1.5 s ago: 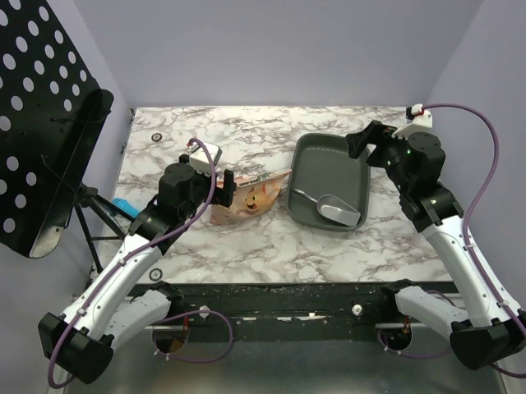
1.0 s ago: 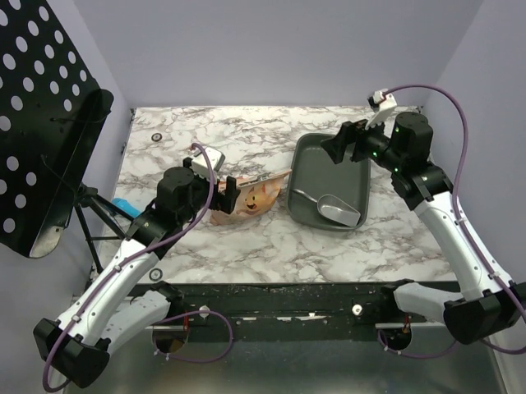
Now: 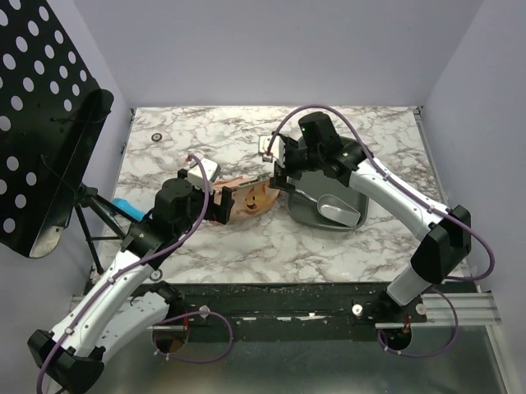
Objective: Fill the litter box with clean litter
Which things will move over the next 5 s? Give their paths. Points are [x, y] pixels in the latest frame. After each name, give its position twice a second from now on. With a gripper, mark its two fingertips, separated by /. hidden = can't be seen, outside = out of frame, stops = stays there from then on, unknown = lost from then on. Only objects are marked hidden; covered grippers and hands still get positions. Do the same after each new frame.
long bag sealing clip: [253, 181] [252, 181] [250, 182] [259, 174] [284, 168] [350, 192] [382, 208] [377, 208] stops
robot's left gripper: [206, 188]/[233, 200] [203, 187]/[230, 198] [203, 187]/[231, 198] [203, 187]/[231, 198] [199, 186]/[227, 196] [198, 187]/[227, 196] [189, 188]/[219, 192] [170, 189]/[201, 185] [180, 199]/[203, 185] [197, 199]/[213, 183] [207, 180]/[209, 177]
robot's right gripper: [268, 186]/[269, 157] [259, 187]/[258, 160] [263, 190]/[261, 169] [263, 178]/[263, 178] [295, 153]/[295, 153] [383, 166]/[383, 166] [387, 203]/[387, 203] [378, 197]/[393, 202] [353, 159]/[371, 162] [336, 163]/[352, 162] [334, 163]/[346, 162]

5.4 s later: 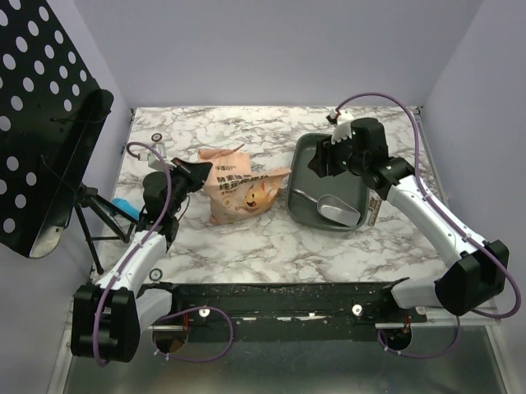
orange cat litter bag: [243, 188] [251, 184] [254, 186] [256, 187] [256, 189] [254, 191] [253, 194] [254, 197] [254, 198] [251, 207] [251, 228]
robot's left gripper: [210, 161]/[210, 161] [230, 160]/[230, 160] [235, 167]/[235, 167] [237, 170]/[237, 170] [236, 171]/[236, 171] [213, 163]/[223, 169] [212, 164]/[228, 175] [225, 172]/[240, 188] [232, 179]/[232, 179] [227, 195]/[227, 195] [228, 216]/[228, 216]
robot's right gripper: [308, 165]/[321, 160] [281, 173]/[286, 152] [272, 170]/[274, 147] [265, 167]/[264, 146] [262, 167]/[262, 167] [265, 168]/[265, 168] [257, 172]/[257, 172] [255, 177]/[255, 177] [256, 181]/[257, 173] [304, 179]/[314, 172] [318, 233]/[327, 231]

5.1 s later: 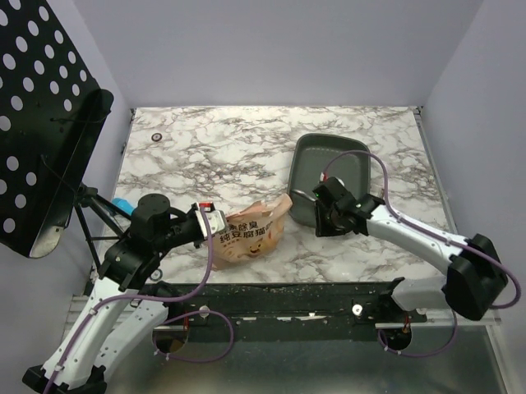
orange cat litter bag: [251, 232] [260, 227] [272, 220] [272, 225] [272, 225] [272, 225] [272, 225] [270, 226] [266, 224] stops
dark green litter box: [329, 181] [328, 161] [330, 154] stops
silver metal scoop: [331, 209] [335, 184] [337, 177] stops
robot's left gripper: [229, 218]/[229, 218] [247, 210]/[247, 210] [254, 201]/[254, 201] [244, 203]/[244, 203] [241, 204]/[241, 204] [241, 204]/[241, 204] [241, 205]/[241, 205] [241, 205]/[241, 205] [238, 205]/[238, 205] stops
robot's right gripper: [318, 232]/[327, 231] [333, 206]/[343, 209] [332, 180]/[345, 180] [295, 194]/[302, 182] [282, 209]/[285, 191] [274, 219]/[275, 200] [271, 221]/[271, 203] [280, 227]/[281, 215] [285, 202]/[285, 202] [287, 195]/[292, 189] [298, 174]/[298, 174]

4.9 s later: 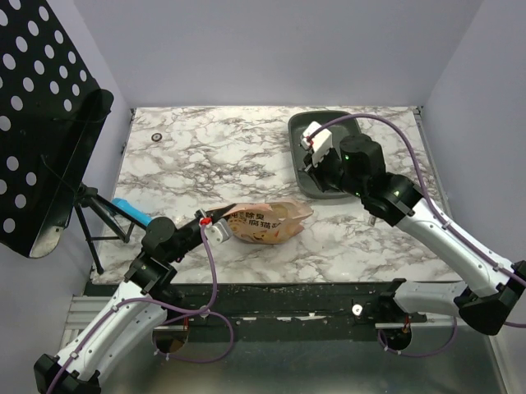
silver metal scoop: [337, 177] hidden [337, 177] [337, 177] [337, 177] [337, 177] [337, 177] [337, 177] [337, 166] [337, 147] [334, 140]
robot's left gripper: [236, 204]/[236, 204] [236, 204]/[236, 204] [236, 203]/[236, 203] [241, 194]/[244, 200] [238, 188]/[242, 194] [234, 186]/[241, 196] [218, 178]/[227, 188] [216, 178]/[226, 188] [216, 178]/[226, 188] [215, 177]/[225, 187] [208, 164]/[220, 175]
robot's right gripper: [302, 167]/[302, 167] [286, 198]/[286, 198] [279, 216]/[279, 216] [270, 231]/[275, 211] [290, 199]/[306, 174] [315, 157]/[342, 153] [320, 165]/[338, 168] [320, 162]/[334, 165] [322, 170]/[331, 172] [327, 168]/[327, 168] [317, 123]/[317, 123]

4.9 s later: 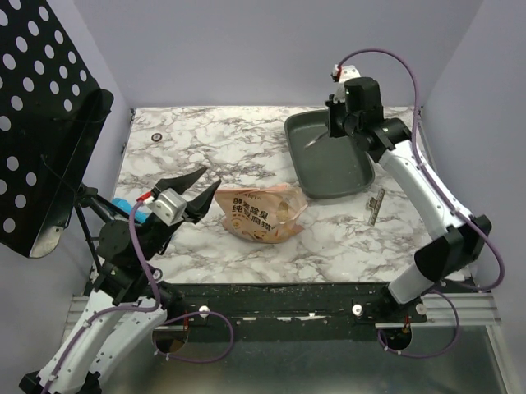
silver metal scoop: [337, 131] [319, 177] [297, 208] [279, 221] [270, 223] [265, 222] [254, 213] [252, 192] [259, 172] [267, 164] [267, 162]
robot's left gripper: [209, 167]/[222, 178] [223, 155]/[232, 163] [235, 174]/[241, 180] [243, 187]/[248, 192] [243, 190]/[248, 195] [245, 197]/[246, 198] [234, 191]/[234, 191] [216, 171]/[216, 171] [229, 160]/[229, 160] [235, 157]/[235, 157] [235, 151]/[235, 151]
robot's right gripper: [327, 123]/[327, 123] [293, 189]/[293, 189] [304, 236]/[304, 236] [285, 241]/[285, 241] [279, 242]/[279, 242] [274, 242]/[274, 242] [272, 230]/[270, 207] [304, 135]/[339, 111] [313, 127]/[330, 123] [311, 158]/[314, 149] [311, 163]/[312, 152]

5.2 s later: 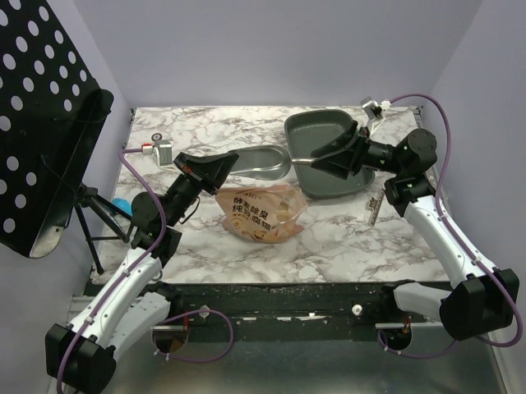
silver metal scoop: [268, 163] [267, 161] [266, 162] [266, 162] [266, 163] [265, 163] [289, 152] [315, 176] [320, 186] [313, 197] [306, 205]
robot's left gripper: [236, 152]/[236, 152] [235, 151]/[235, 151] [234, 151]/[234, 151] [234, 150]/[234, 150] [234, 150]/[234, 150] [233, 150]/[234, 150] [226, 147]/[239, 156] [234, 178]/[247, 194] [242, 187]/[250, 199] [240, 203]/[240, 203] [232, 203]/[232, 203]
robot's right gripper: [312, 162]/[312, 153] [307, 161]/[307, 156] [305, 160]/[304, 157] [303, 162]/[302, 158] [302, 164]/[302, 161] [302, 165]/[302, 162] [324, 163]/[327, 159] [342, 183]/[346, 181] [349, 195]/[353, 192] [338, 201]/[343, 199] [329, 205]/[333, 202]

